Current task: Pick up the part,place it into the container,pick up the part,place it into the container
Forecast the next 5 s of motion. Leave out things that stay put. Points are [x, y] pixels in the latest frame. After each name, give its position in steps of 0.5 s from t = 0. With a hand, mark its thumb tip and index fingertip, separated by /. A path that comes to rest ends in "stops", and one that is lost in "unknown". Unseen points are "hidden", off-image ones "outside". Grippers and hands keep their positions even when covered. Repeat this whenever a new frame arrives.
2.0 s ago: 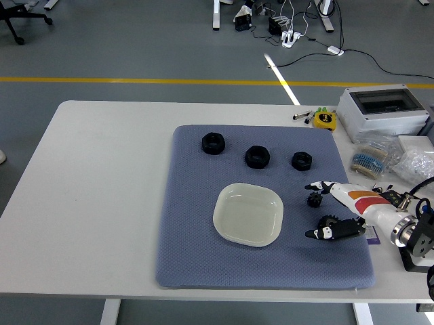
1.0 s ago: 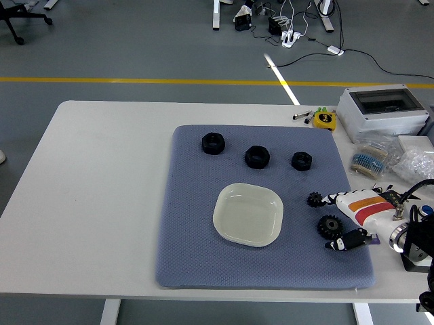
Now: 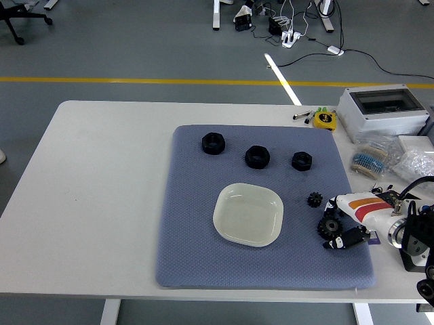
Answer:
large black gear: [330, 227] [331, 227] [328, 222] [310, 212] [275, 210] [248, 218] [234, 221] [229, 223] stops
white and black robot hand: [323, 245]/[325, 216] [323, 240]/[329, 216] [319, 234]/[326, 210] [301, 225]/[307, 199] [268, 224]/[271, 198] [247, 229]/[242, 195] [243, 222]/[225, 172] [263, 195]/[249, 138] [300, 209]/[287, 170] [307, 208]/[304, 187] [312, 208]/[311, 192]

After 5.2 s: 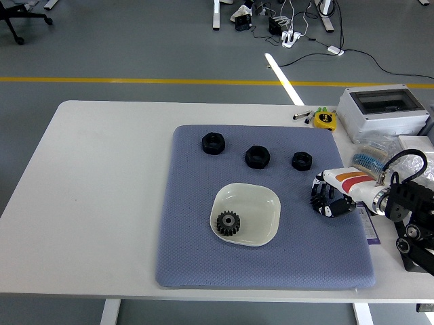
white and black robot hand: [314, 207]/[313, 194] [311, 209]/[311, 196] [302, 202]/[300, 187] [303, 207]/[298, 176] [305, 215]/[300, 177] [309, 215]/[308, 187] [310, 211]/[313, 193] [309, 209]/[313, 195] [308, 207]/[313, 195] [310, 204]/[316, 193] [303, 201]/[310, 189]

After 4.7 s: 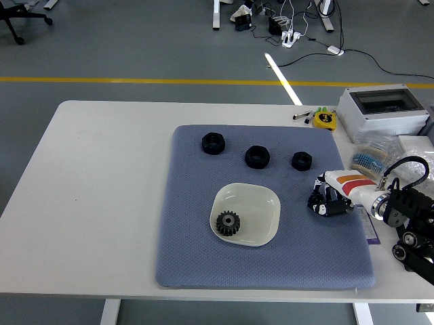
small black gear: [315, 200] [307, 193] [276, 194] [238, 209] [221, 218] [225, 219] [228, 219] [230, 217] stops
white and black robot hand: [309, 204]/[315, 194] [300, 198]/[307, 186] [269, 201]/[274, 186] [236, 221]/[235, 201] [217, 230]/[218, 211] [221, 230]/[223, 211] [224, 229]/[225, 210] [225, 228]/[225, 208] [225, 227]/[224, 206] [227, 223]/[224, 203] [219, 217]/[218, 194]

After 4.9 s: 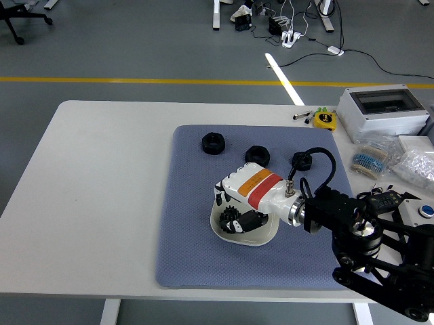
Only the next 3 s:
white and black robot hand: [222, 225]/[219, 204] [210, 188]/[212, 152] [269, 161]/[261, 110] [334, 162]/[321, 115] [352, 171]/[343, 131] [358, 171]/[350, 132] [360, 168]/[351, 129]

